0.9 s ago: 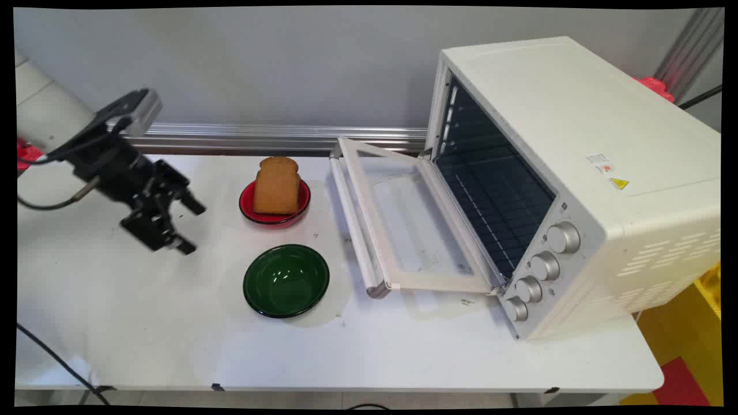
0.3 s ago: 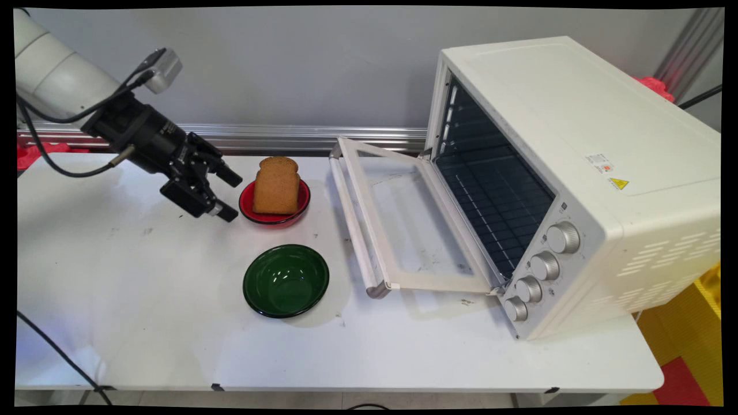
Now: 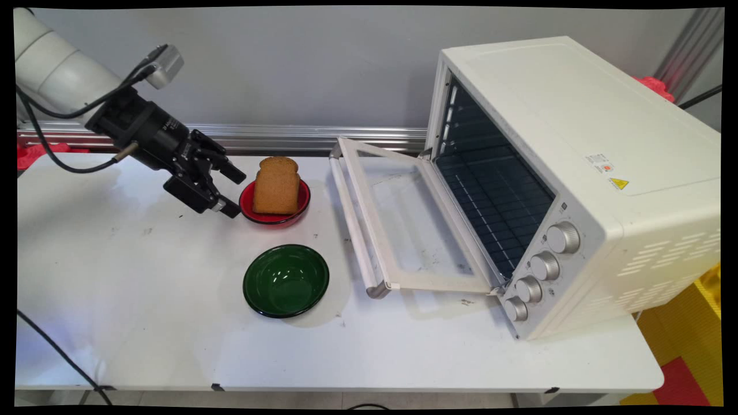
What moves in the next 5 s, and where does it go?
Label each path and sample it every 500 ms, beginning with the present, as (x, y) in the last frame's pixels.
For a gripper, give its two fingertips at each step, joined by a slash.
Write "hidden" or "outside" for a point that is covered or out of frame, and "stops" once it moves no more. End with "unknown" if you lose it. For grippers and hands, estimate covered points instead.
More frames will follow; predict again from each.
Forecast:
white oven door with glass window: (408, 216) (408, 216) (408, 216) (408, 216) (408, 216) (408, 216) (408, 216) (408, 216) (408, 216) (413, 209) (422, 199)
robot gripper: (236, 213)/(243, 179) (244, 208)/(249, 185) (250, 202)/(252, 195) (263, 203)/(266, 199) (288, 215)/(291, 210) (314, 227)/(318, 223) (330, 234)/(333, 229) (342, 238)/(345, 234) (357, 236)/(360, 231) (369, 225)/(371, 220) (384, 206)/(385, 201)

